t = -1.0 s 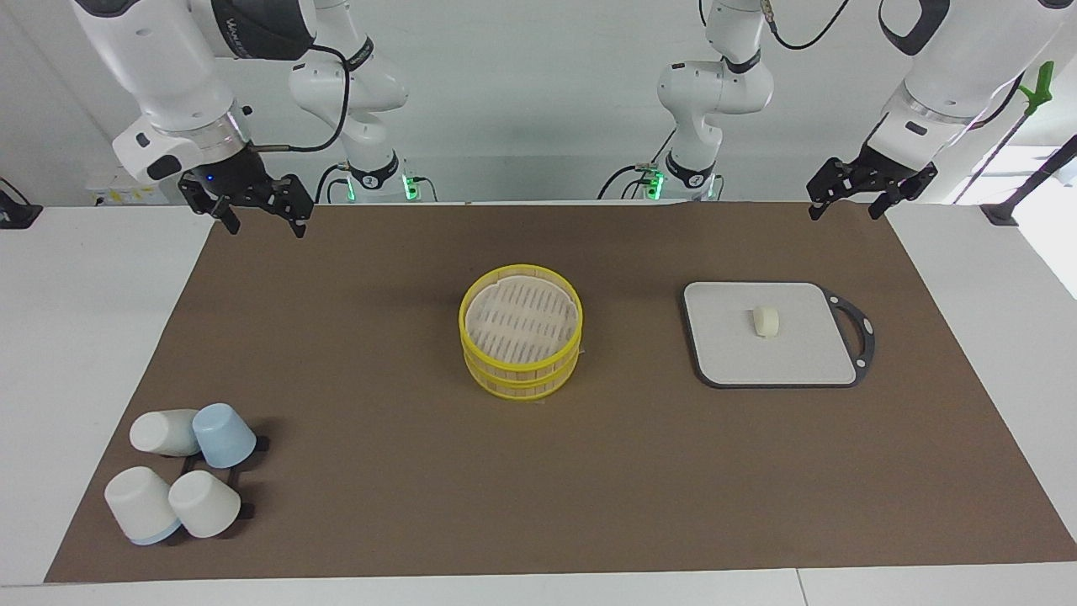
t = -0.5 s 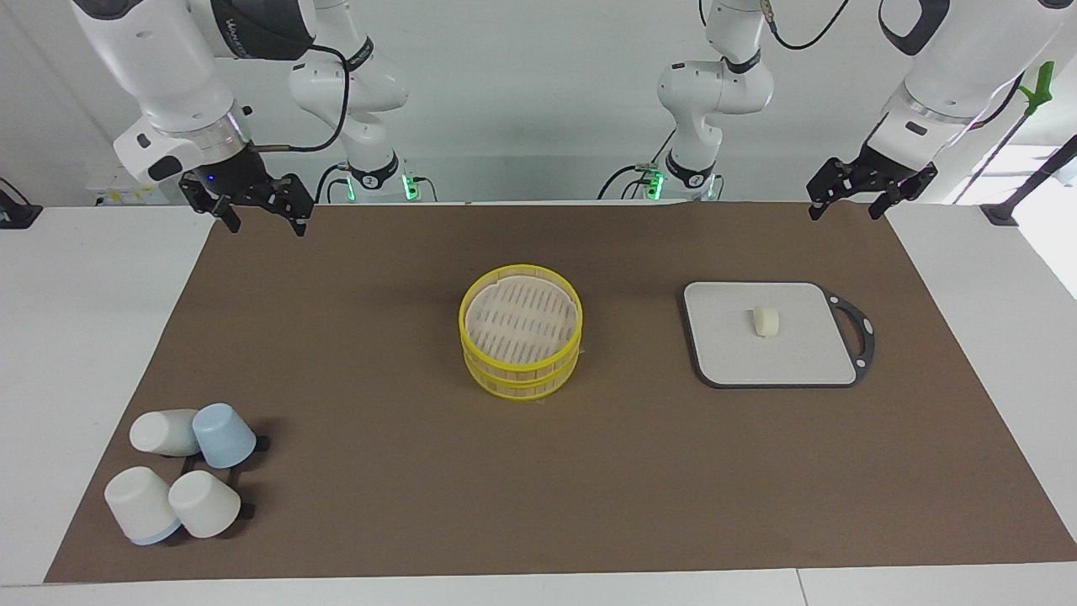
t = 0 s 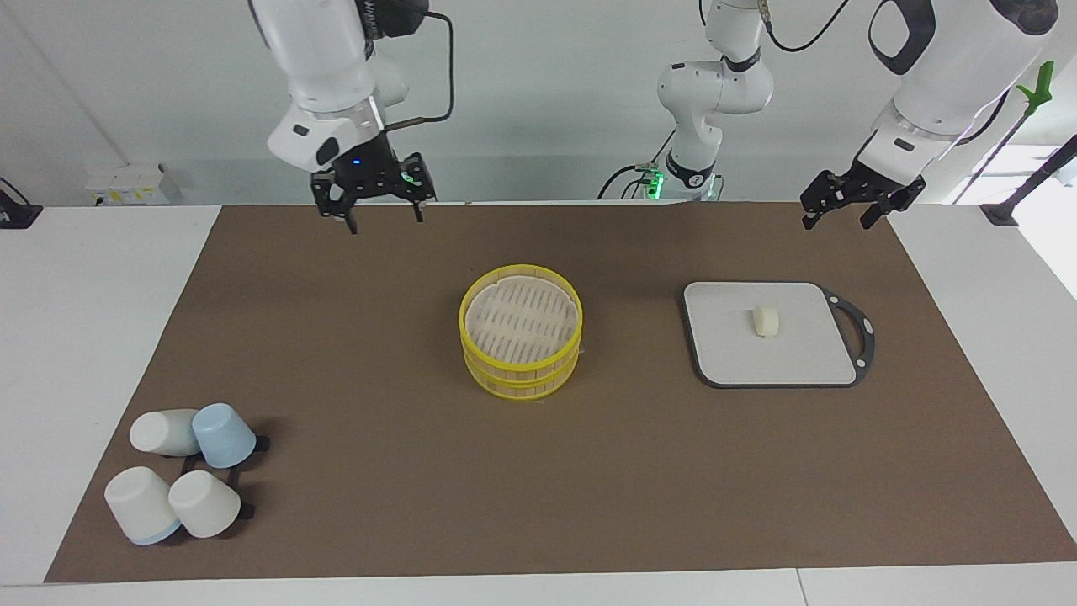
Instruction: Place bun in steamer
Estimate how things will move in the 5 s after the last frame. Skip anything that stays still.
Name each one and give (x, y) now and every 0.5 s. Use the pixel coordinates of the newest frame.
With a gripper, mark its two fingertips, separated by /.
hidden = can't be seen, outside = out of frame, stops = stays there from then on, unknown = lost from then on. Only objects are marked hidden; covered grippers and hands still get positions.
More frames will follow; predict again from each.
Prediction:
yellow-rimmed steamer lid: (522, 322) (522, 322) (522, 322) (519, 320) (418, 298) (188, 284) (122, 288) (115, 294) (163, 304) (439, 306) (499, 324)
small white bun: (766, 320) (766, 320) (766, 320) (770, 324) (785, 316) (663, 310) (534, 328) (525, 335) (525, 335) (525, 335) hidden
robot's left gripper: (809, 227)/(864, 226) (765, 286)/(810, 288) (750, 319)/(793, 322) (759, 325)/(778, 326) (773, 319)/(786, 320) (655, 312)/(669, 308) (522, 332)/(536, 329) (513, 341)/(538, 335) (613, 297)/(659, 285) (806, 237)/(859, 235) (808, 238)/(863, 237)
robot's right gripper: (360, 231)/(419, 221) (543, 304)/(595, 297) (561, 330)/(609, 325) (571, 330)/(588, 328) (507, 304)/(512, 303) (279, 256)/(285, 255) (209, 264)/(215, 263) (200, 270)/(206, 269) (238, 273)/(244, 271) (519, 292)/(524, 292) (561, 319)/(566, 319)

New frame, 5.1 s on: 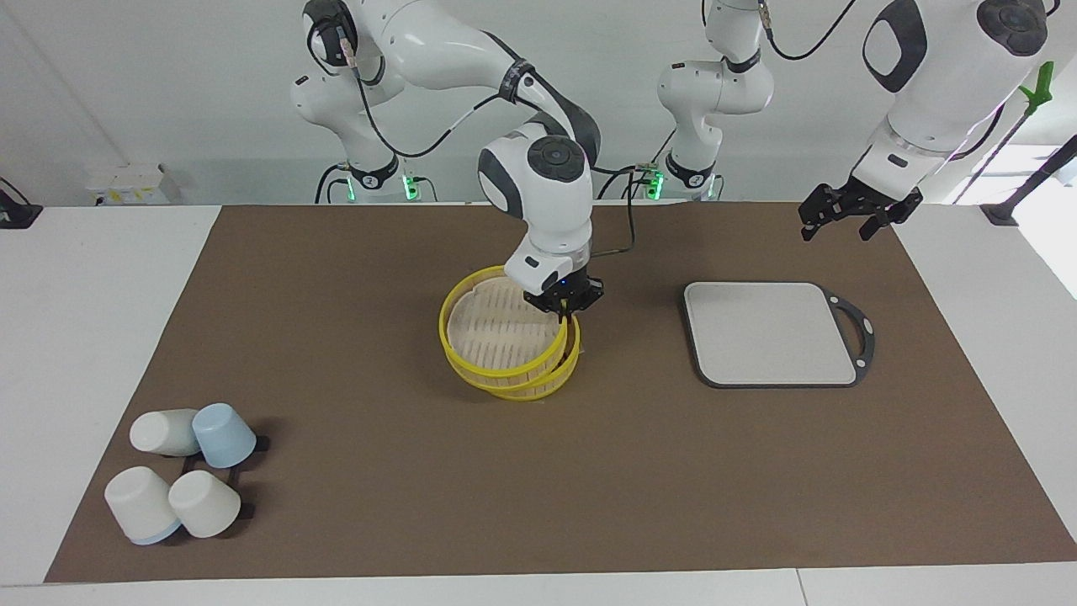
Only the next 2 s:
robot's right gripper: (562, 321)/(567, 321) (577, 319)/(581, 319) (568, 320)/(588, 319) (391, 292)/(448, 297) (252, 222)/(310, 227)

